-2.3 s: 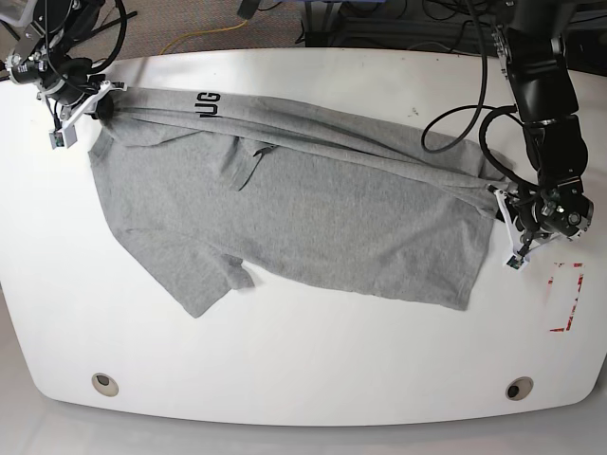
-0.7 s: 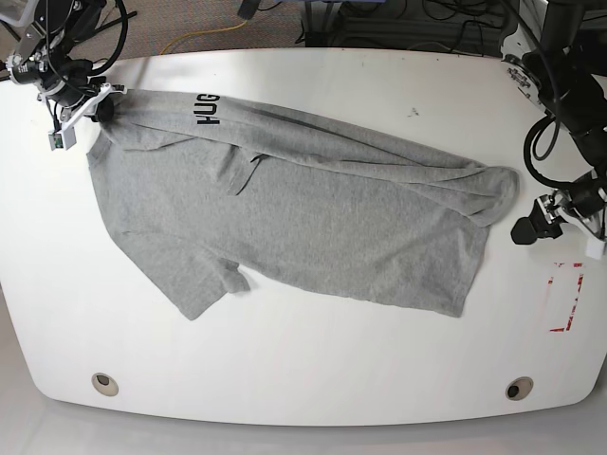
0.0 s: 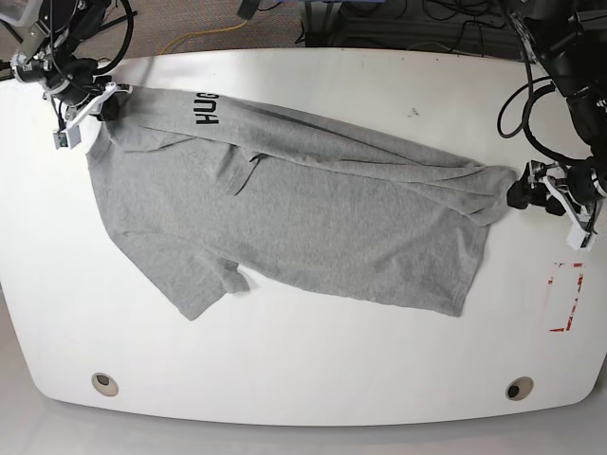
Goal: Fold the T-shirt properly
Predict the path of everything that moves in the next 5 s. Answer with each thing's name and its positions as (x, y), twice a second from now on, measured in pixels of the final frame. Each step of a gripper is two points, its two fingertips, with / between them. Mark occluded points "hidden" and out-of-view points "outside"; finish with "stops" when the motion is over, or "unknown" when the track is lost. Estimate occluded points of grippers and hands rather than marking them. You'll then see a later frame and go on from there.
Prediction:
robot's left gripper: (545, 220)/(512, 215) (512, 210)/(476, 196) (518, 189)/(483, 175) (494, 183)/(485, 180) (503, 212)/(493, 207) (516, 218)/(491, 207) (538, 209)/(509, 201) (517, 193)/(489, 188) (503, 194)/(496, 192) (509, 213)/(508, 213) (505, 221)/(497, 217)

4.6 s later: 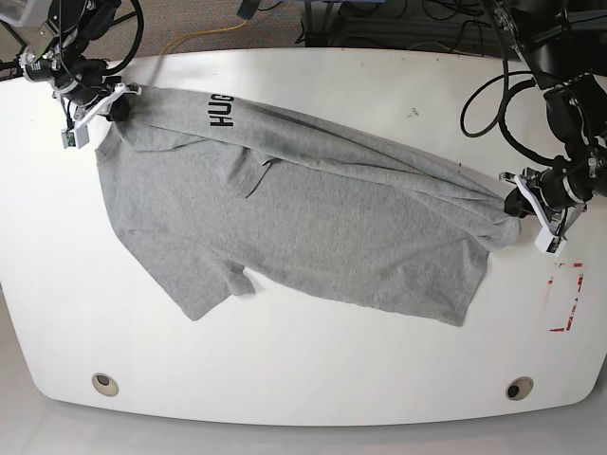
robot's left gripper: (511, 219)/(509, 218) (506, 220)/(495, 215) (519, 220)/(493, 209) (543, 220)/(509, 212) (525, 219)/(500, 214) (516, 217)/(511, 216) (532, 220)/(505, 214) (522, 211)/(497, 207) (512, 213)/(503, 212) (516, 229)/(515, 228) (521, 229)/(516, 228)

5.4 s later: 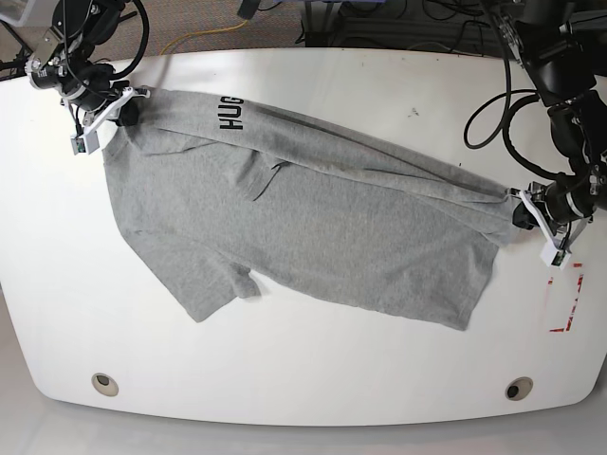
grey T-shirt with black lettering: (300, 207) (301, 208) (301, 210) (301, 210) (301, 210) (301, 210) (301, 210) (305, 208) (324, 187) (329, 172) (332, 160)
robot's left gripper: (519, 231)/(518, 231) (508, 259)/(507, 258) (508, 271)/(507, 271) (521, 277)/(491, 276) (520, 241)/(488, 231) (514, 237)/(482, 227) (497, 227)/(473, 217) (497, 208)/(491, 206) (532, 147)/(526, 145) (536, 109)/(530, 106) (545, 102)/(527, 95)
robot's right gripper: (131, 123)/(129, 123) (131, 123)/(129, 123) (131, 123)/(129, 123) (130, 123)/(128, 123) (130, 124)/(127, 124) (129, 130)/(127, 129) (129, 129)/(127, 129) (129, 129)/(127, 129) (127, 130)/(125, 130) (127, 116)/(125, 116) (137, 89)/(113, 91)

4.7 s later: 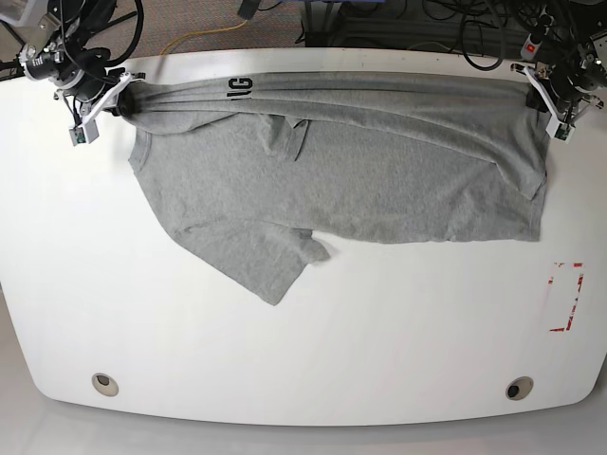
robot's left gripper: (538, 102)/(532, 100) (548, 101)/(529, 95) (557, 128)/(538, 121) (559, 135)/(539, 128) (550, 136)/(531, 128) (538, 117)/(520, 109) (538, 117)/(520, 109) (539, 116)/(521, 108) (540, 119)/(522, 110) (568, 161)/(548, 156) (589, 198)/(569, 194)
robot's right gripper: (126, 110)/(123, 110) (141, 84)/(110, 88) (173, 123)/(144, 135) (202, 109)/(173, 126) (180, 118)/(178, 119) (168, 143)/(166, 144) (166, 160)/(164, 161) (153, 176)/(151, 177) (156, 175)/(126, 182) (162, 208)/(135, 214) (179, 260)/(151, 263)

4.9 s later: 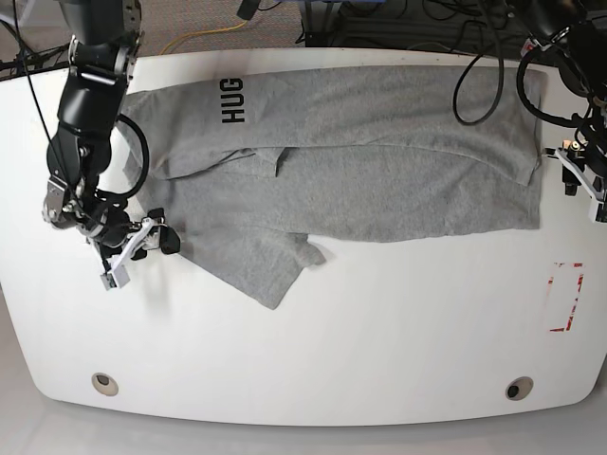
grey T-shirt with black lettering: (323, 166) (324, 166) (324, 165) (324, 165) (324, 165) (324, 165) (328, 158) (331, 152) (334, 145) (308, 127) (303, 124)
robot's left gripper: (590, 195)/(569, 191) (584, 194)/(564, 190) (590, 211)/(570, 209) (578, 229)/(543, 229) (543, 231)/(510, 230) (526, 233)/(510, 232) (526, 247)/(524, 246) (538, 231)/(536, 231) (551, 189)/(548, 188) (550, 134)/(535, 126) (548, 156)/(520, 142)
robot's right gripper: (176, 250)/(148, 253) (189, 260)/(161, 262) (225, 255)/(205, 258) (215, 253)/(214, 254) (215, 253)/(214, 253) (215, 253)/(214, 254) (194, 273)/(193, 273) (162, 251)/(160, 252) (161, 188)/(160, 188) (152, 142)/(145, 144) (144, 140)/(107, 145)

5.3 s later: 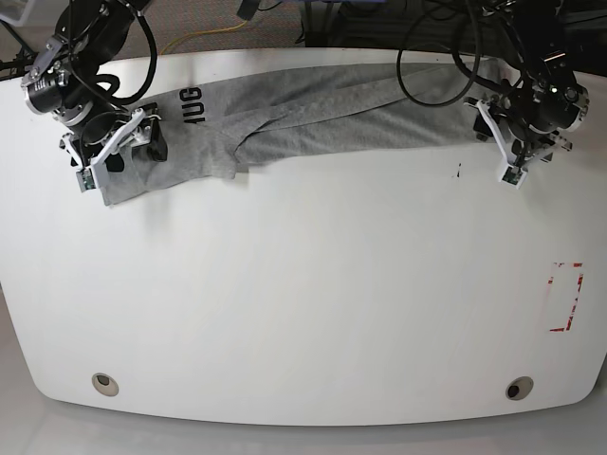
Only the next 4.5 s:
grey T-shirt with black lettering: (303, 124) (301, 136) (305, 161) (308, 170) (308, 170) (310, 170) (311, 171) (271, 173) (258, 171) (251, 171)
robot's left gripper: (512, 156)/(483, 144) (475, 125)/(453, 113) (485, 177)/(466, 167) (499, 195)/(478, 185) (538, 189)/(507, 183) (510, 175)/(481, 172) (492, 179)/(487, 178) (368, 195)/(363, 191) (326, 186)/(321, 182) (309, 196)/(284, 172)
robot's right gripper: (158, 160)/(122, 166) (165, 156)/(153, 157) (169, 176)/(159, 177) stops

